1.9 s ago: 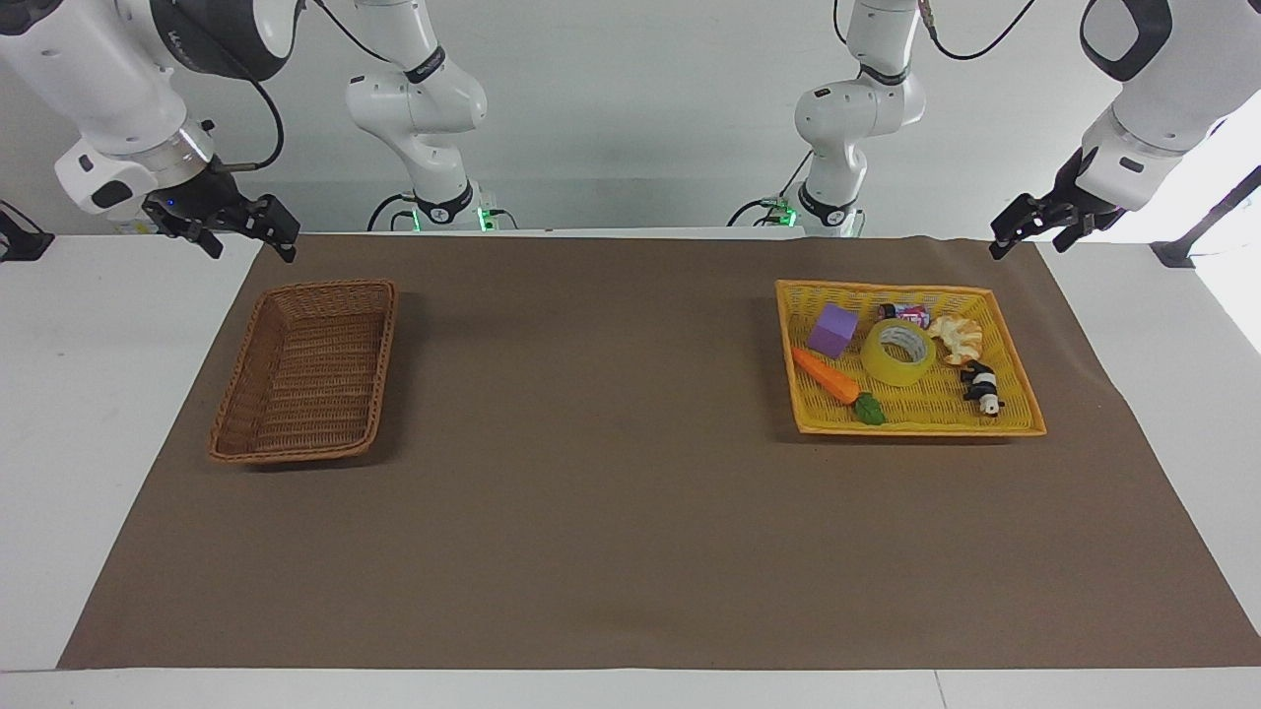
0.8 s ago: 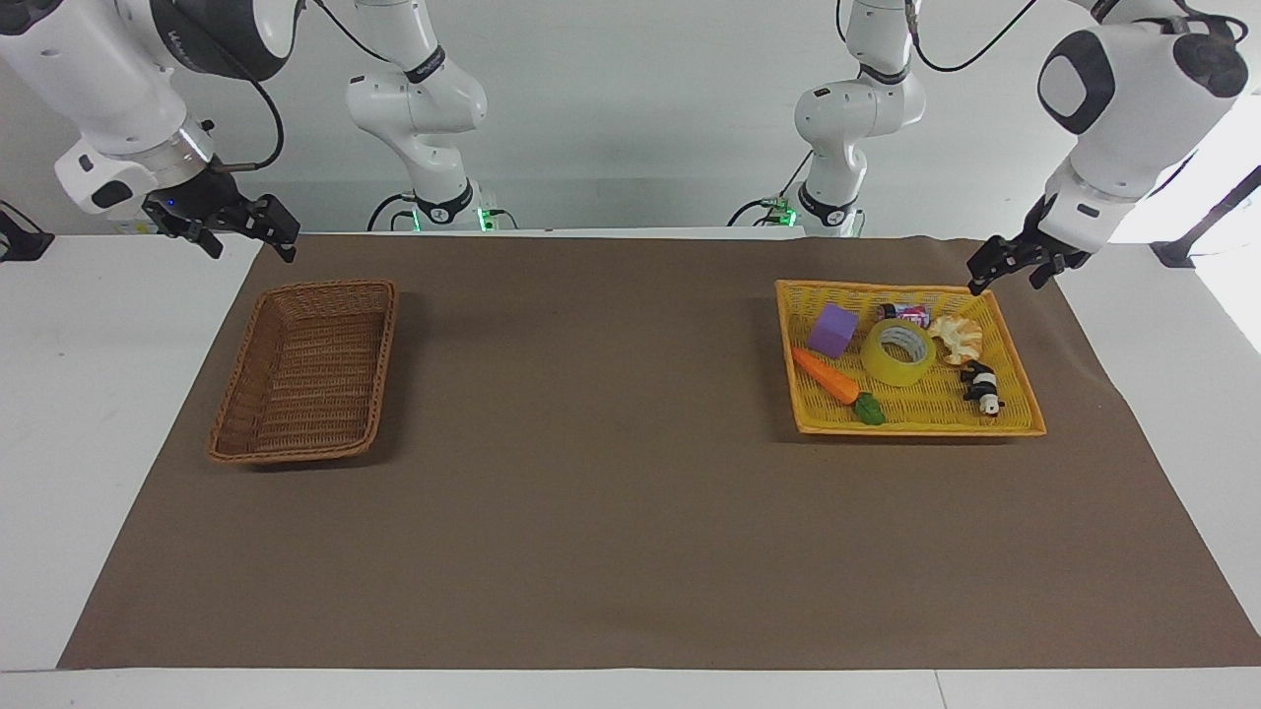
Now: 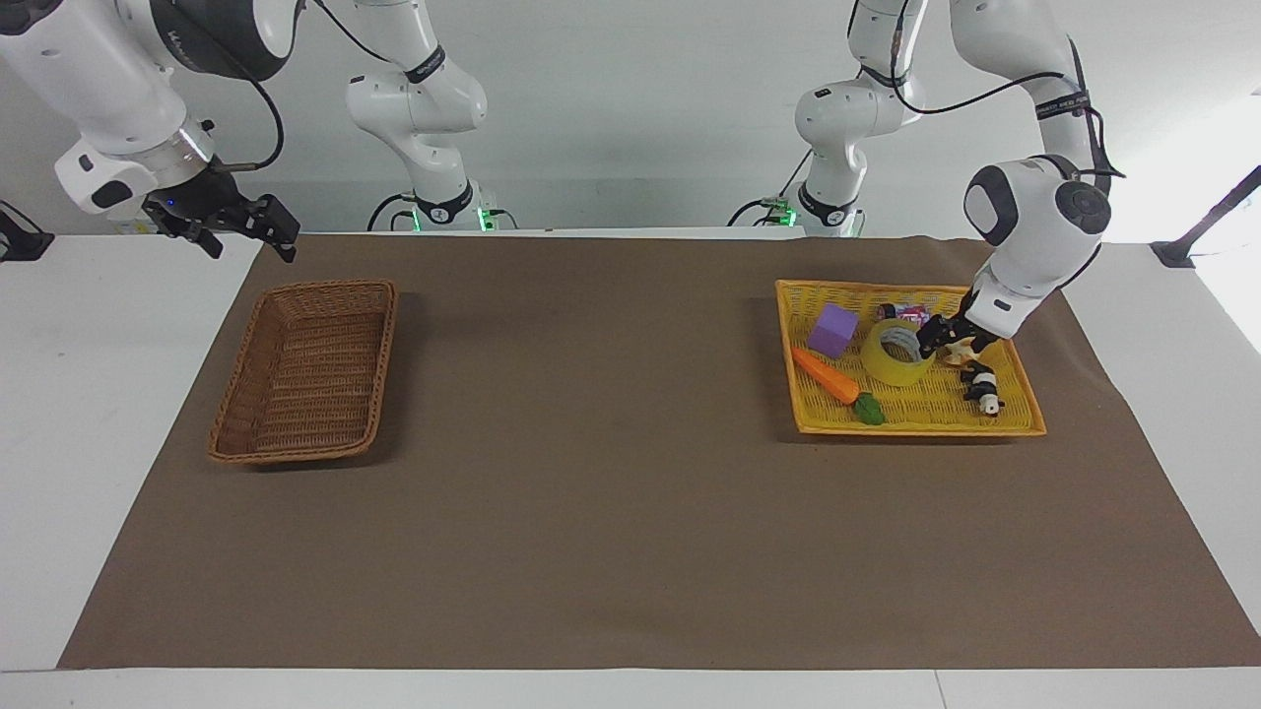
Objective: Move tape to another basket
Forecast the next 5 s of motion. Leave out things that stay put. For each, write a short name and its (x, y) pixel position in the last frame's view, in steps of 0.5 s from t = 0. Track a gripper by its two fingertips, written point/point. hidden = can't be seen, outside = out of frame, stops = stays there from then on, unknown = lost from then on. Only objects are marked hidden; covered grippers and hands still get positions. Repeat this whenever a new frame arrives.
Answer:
yellow tape roll: (898, 353) (898, 353) (898, 353) (898, 353) (898, 353) (896, 348) (910, 332) (818, 333) (736, 329) (707, 316) (685, 302)
robot's left gripper: (926, 355)/(974, 350) (917, 353)/(964, 349) (899, 348)/(945, 345) (906, 347)/(928, 346) (904, 348)/(927, 347) (908, 348)/(920, 347) (938, 338)/(951, 337) (841, 336)/(853, 334) (746, 336)/(758, 335) (725, 324)/(737, 325) (705, 312)/(718, 313)
robot's right gripper: (220, 253)/(288, 257) (220, 253)/(288, 257) (220, 253)/(288, 257) (220, 253)/(288, 257) (220, 253)/(288, 257) (220, 253)/(288, 257) (220, 253)/(288, 257) (222, 251)/(290, 254) (316, 259)/(365, 231) (437, 284)/(464, 243) (584, 313)/(609, 271)

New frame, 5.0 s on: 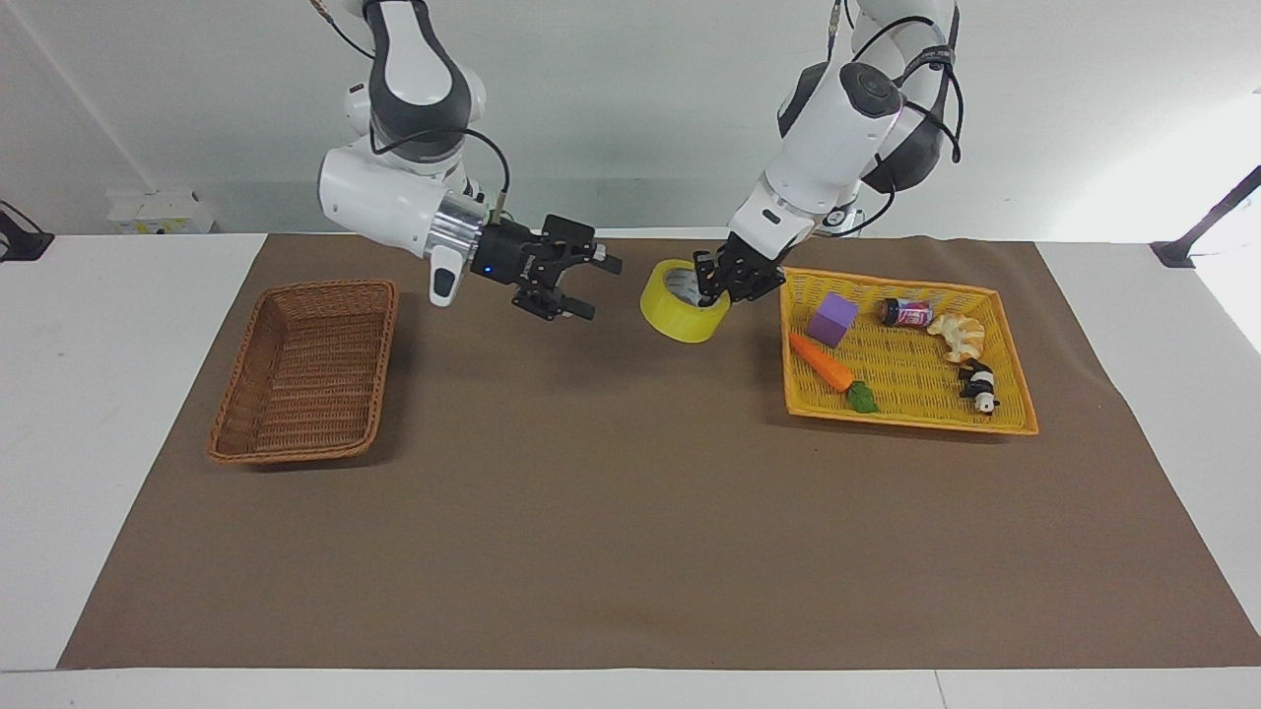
yellow tape roll: (684, 301) (686, 299) (686, 299) (686, 299) (686, 299) (687, 298) (689, 297) (690, 297) (662, 298) (503, 302) (383, 318)
robot's left gripper: (704, 311)/(717, 313) (706, 309)/(719, 311) (706, 309)/(719, 311) (706, 309)/(719, 311) (707, 309)/(720, 310) (708, 308)/(721, 310) (700, 306)/(728, 309) (740, 265)/(795, 270) (914, 285)/(969, 277) (983, 276)/(1040, 272) (992, 272)/(1051, 268)
robot's right gripper: (593, 313)/(618, 270) (610, 318)/(638, 275) (627, 313)/(658, 268) (648, 307)/(679, 263) (652, 306)/(679, 270) (660, 304)/(677, 281) (660, 304)/(678, 282) (660, 305)/(677, 282) (657, 306)/(675, 283) (506, 323)/(517, 302) (334, 312)/(341, 297)

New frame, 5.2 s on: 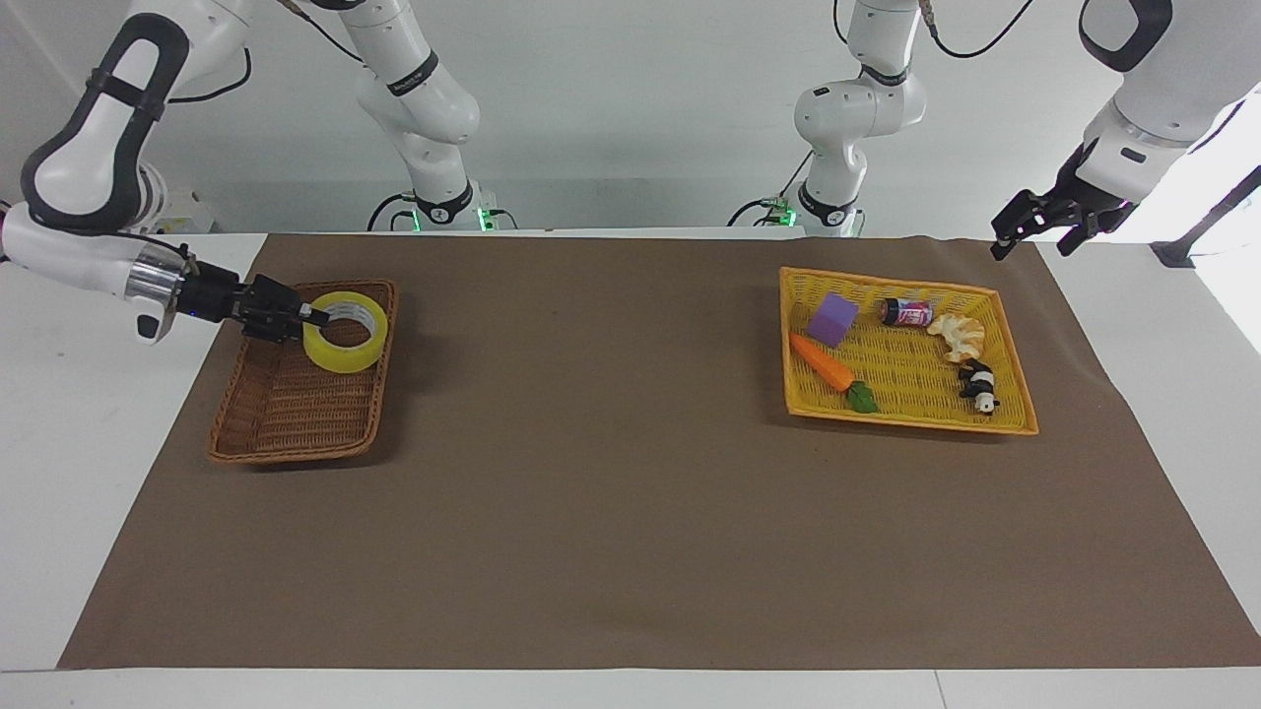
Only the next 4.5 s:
yellow tape roll: (345, 333) (343, 347) (332, 344) (325, 340) (325, 339) (322, 345) (318, 352) stops
robot's right gripper: (323, 335)/(329, 320) (321, 353)/(329, 338) (315, 351)/(323, 335) (302, 345)/(310, 330) (302, 344)/(312, 329) (287, 349)/(305, 321) (247, 349)/(279, 318) (236, 311)/(295, 292) (247, 284)/(313, 284) (236, 284)/(306, 284)

